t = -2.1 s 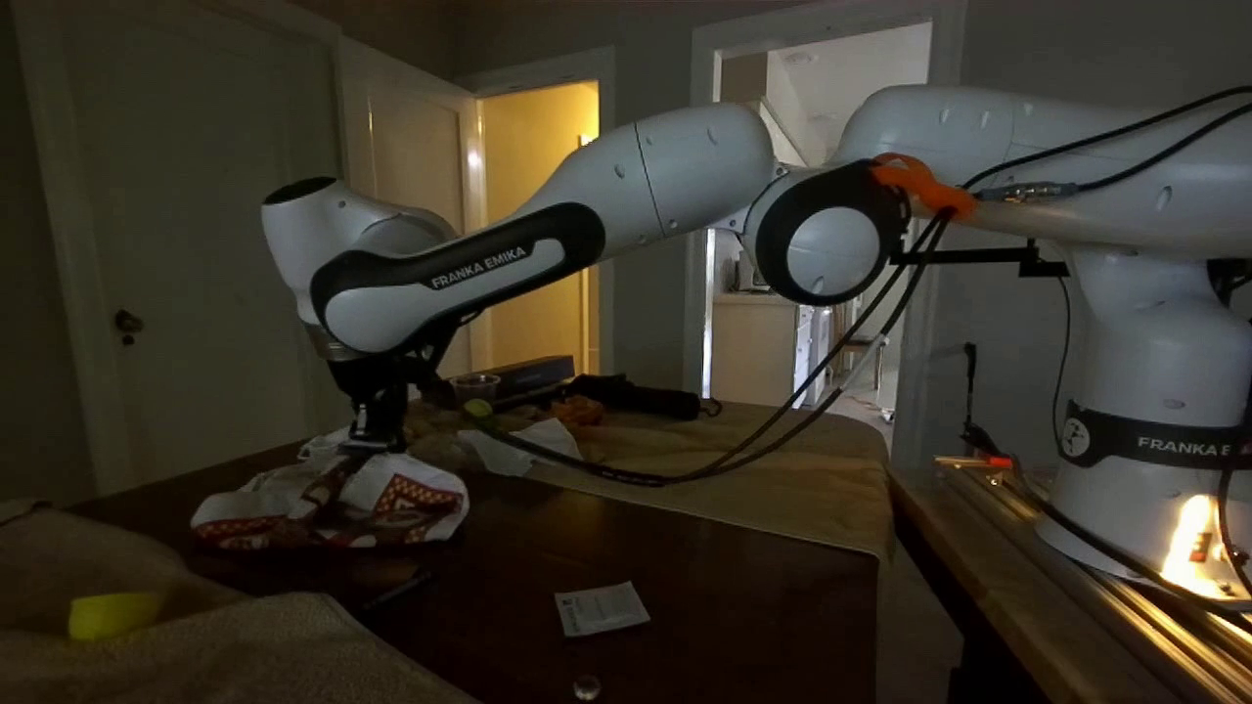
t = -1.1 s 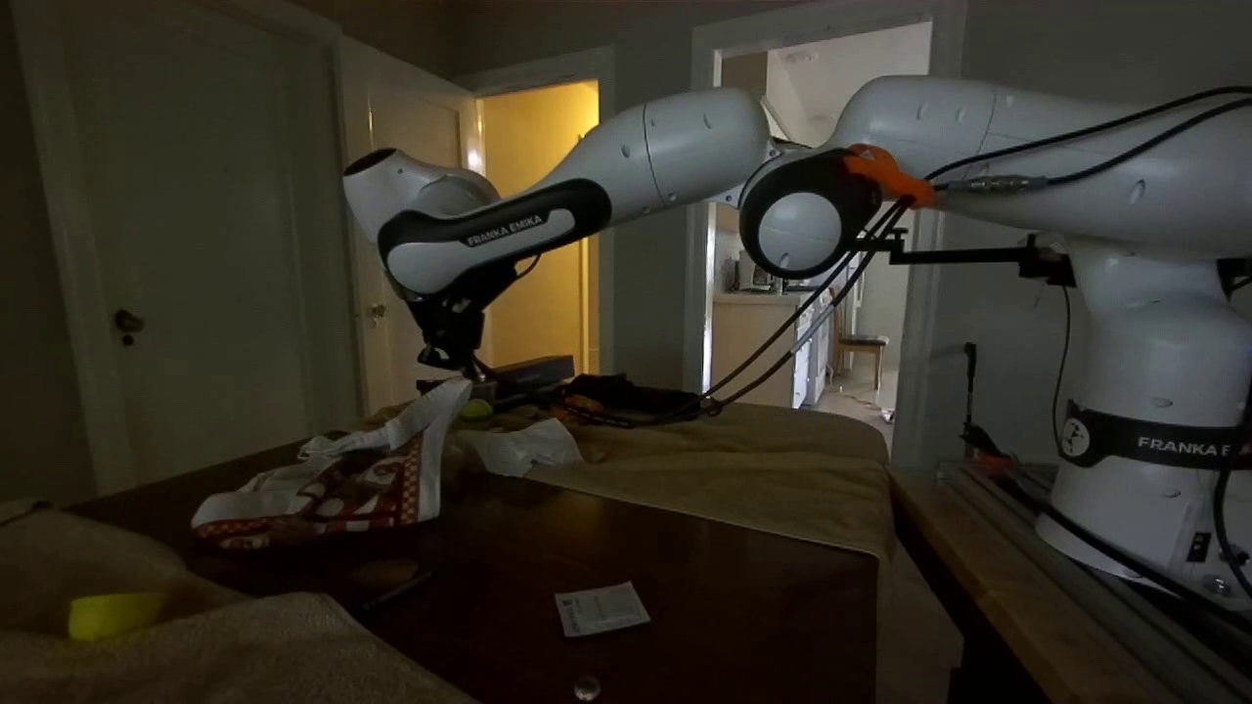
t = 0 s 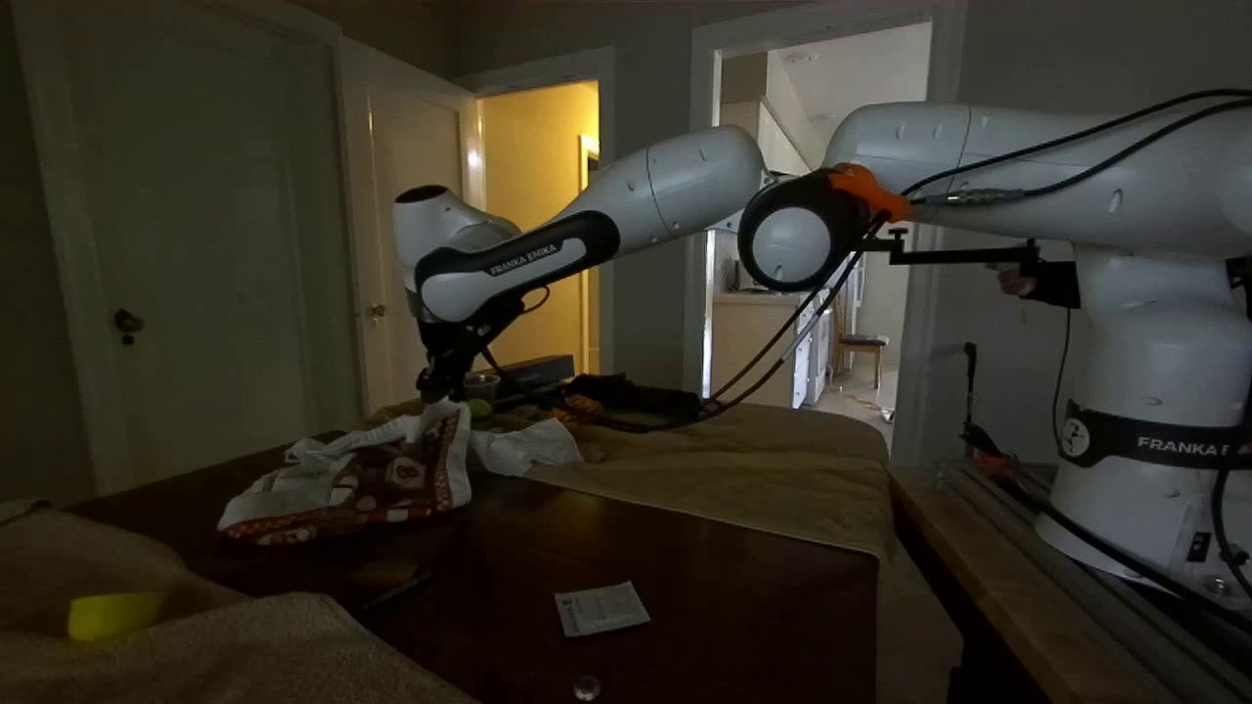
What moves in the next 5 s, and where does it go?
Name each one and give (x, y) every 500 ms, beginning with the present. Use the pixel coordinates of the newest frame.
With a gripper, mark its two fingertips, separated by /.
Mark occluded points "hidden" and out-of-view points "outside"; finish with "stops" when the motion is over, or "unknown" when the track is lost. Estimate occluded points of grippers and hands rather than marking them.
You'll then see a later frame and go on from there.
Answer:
gripper: (458, 396)/(456, 398) (424, 392)/(405, 414) (362, 428)/(330, 475) (411, 451)/(393, 500) (424, 436)/(420, 491) (394, 450)/(394, 508) (359, 451)/(367, 505) (335, 464)/(347, 519) (340, 476)/(354, 531) (349, 487)/(366, 536) (358, 501)/(366, 523)

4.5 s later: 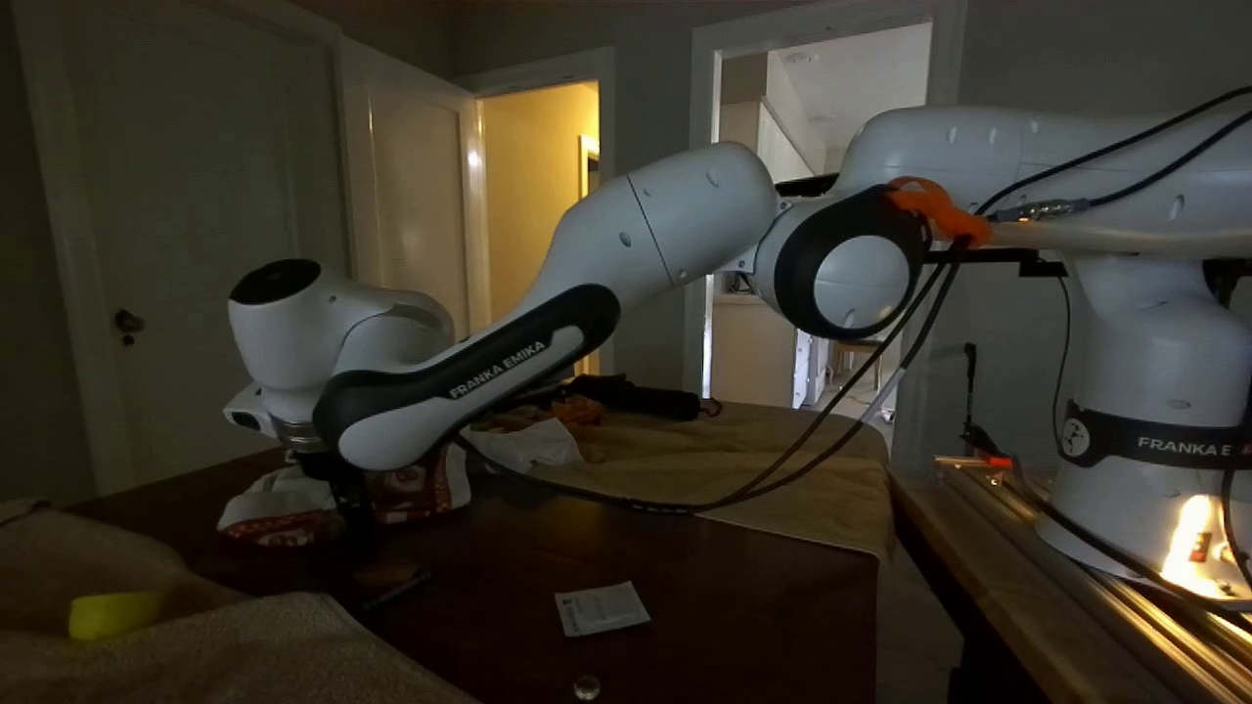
white plastic bag with red print: (362, 483) (361, 483) (350, 487) (306, 500) (254, 526) (265, 512) (281, 487) (302, 483) (322, 486) (340, 487) (352, 487)
gripper: (350, 488)/(366, 535) (359, 502)/(366, 521) (349, 506)/(351, 511) (266, 502)/(267, 507) (170, 510)/(172, 516) (228, 465)/(229, 469) (283, 427)/(281, 431) (313, 415)/(309, 418) (355, 434)/(351, 437) (410, 467)/(406, 469) (420, 470)/(415, 473)

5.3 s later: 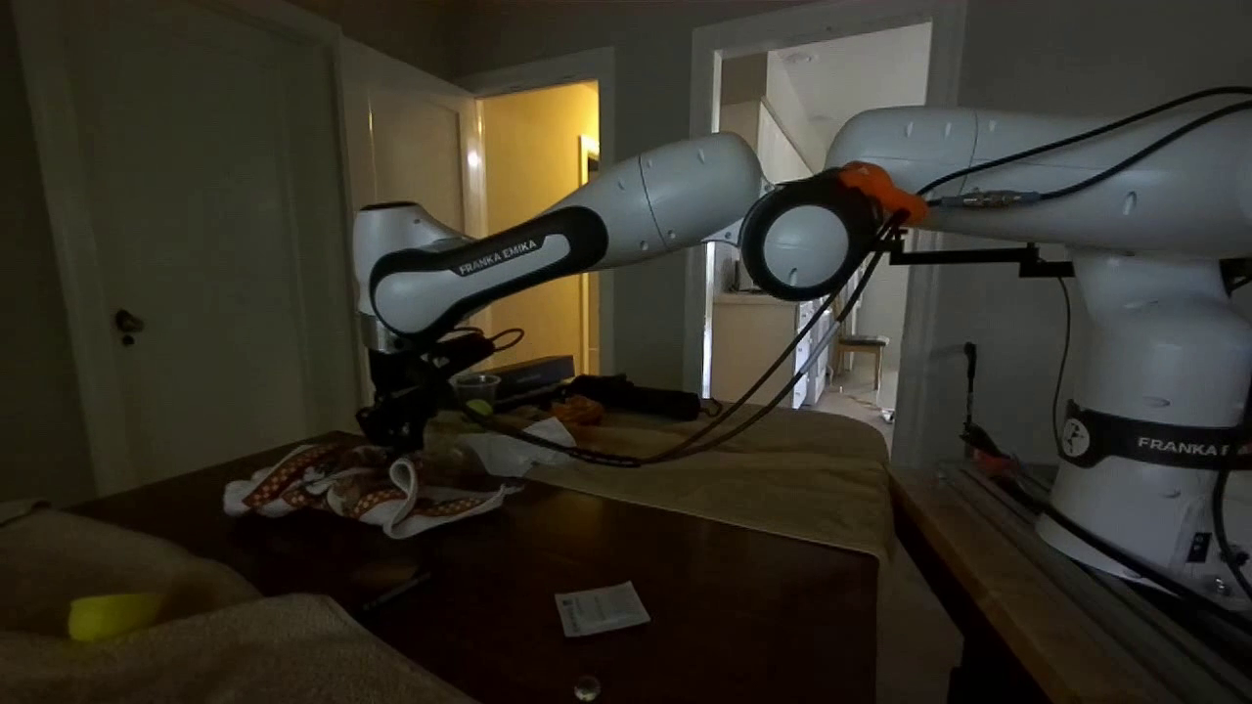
gripper: (416, 447)/(397, 460) (390, 415)/(365, 431) (388, 450)/(388, 450) (419, 481)/(419, 482) (452, 503)/(452, 503) (431, 476)/(431, 476) (382, 410)/(381, 410) (374, 440)/(373, 441) (350, 477)/(350, 477) (290, 418)/(290, 418) (290, 407)/(289, 407)

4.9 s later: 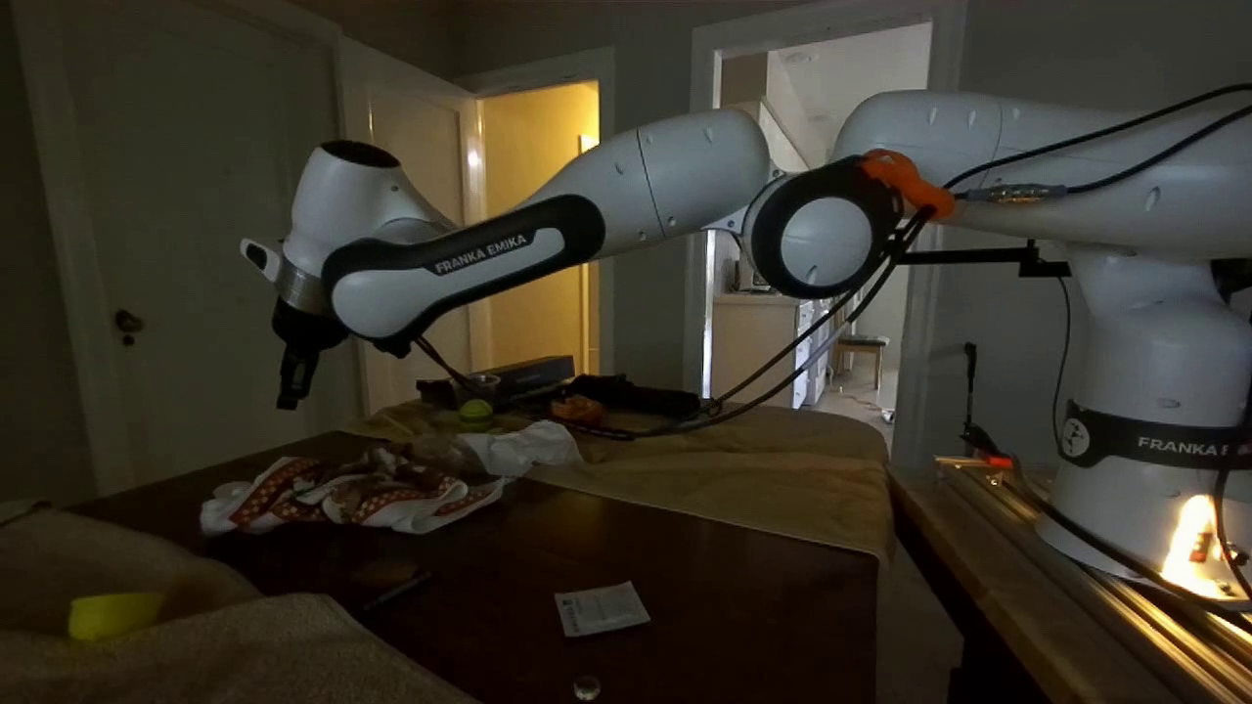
gripper: (285, 403)/(285, 403) (316, 432)/(316, 432) (327, 453)/(326, 454) (316, 486)/(316, 486) (307, 474)/(307, 474) (297, 443)/(297, 443) (294, 449)/(294, 449) (285, 472)/(284, 473) (300, 486)/(300, 486) (337, 519)/(337, 520) (311, 517)/(310, 517)

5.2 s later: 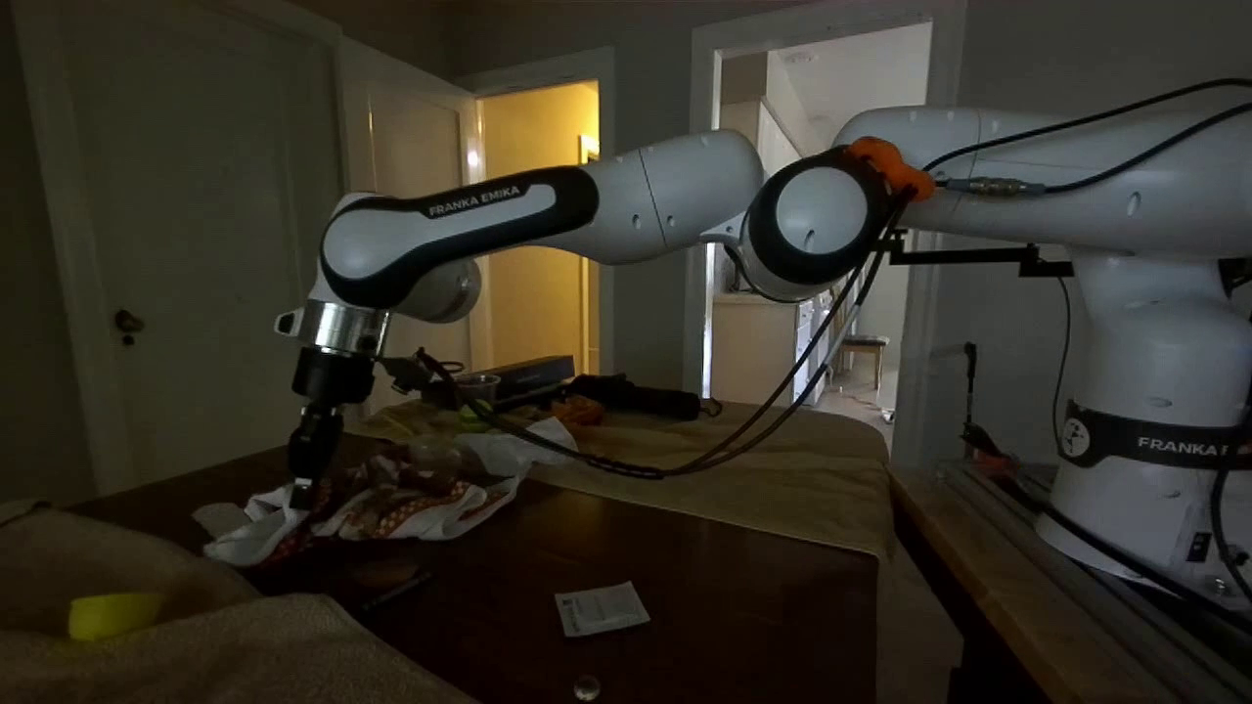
white plastic bag with red print: (358, 505) (358, 505) (358, 505) (358, 505) (358, 505) (323, 488) (289, 472) (262, 442) (248, 385) (250, 392) (256, 406)
gripper: (304, 507)/(304, 507) (289, 483)/(288, 484) (294, 462)/(288, 479) (295, 458)/(306, 490) (289, 492)/(328, 523) (293, 524)/(335, 541) (280, 487)/(290, 492) (215, 360)/(220, 367) (214, 277)/(218, 285) (228, 321)/(230, 328) (237, 327)/(238, 334)

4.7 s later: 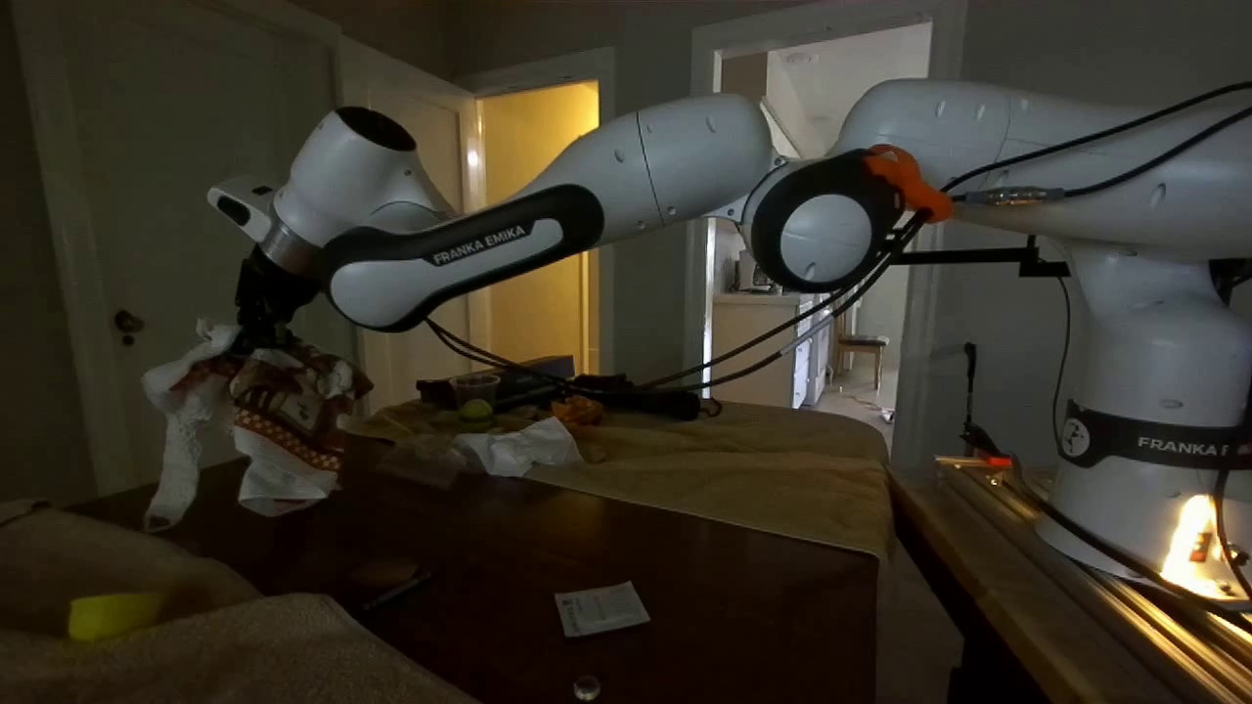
white plastic bag with red print: (256, 415) (254, 394) (252, 407) (261, 486) (271, 489) (276, 503) (280, 516) (285, 520) (296, 510) stops
gripper: (237, 340)/(239, 347) (232, 303)/(234, 311) (231, 339)/(232, 346) (245, 454)/(245, 461) (275, 428)/(272, 432) (297, 444)/(292, 446) (285, 504)/(278, 505) (300, 518)/(291, 518) (330, 493)/(294, 495) (331, 411)/(271, 433) (345, 420)/(306, 456)

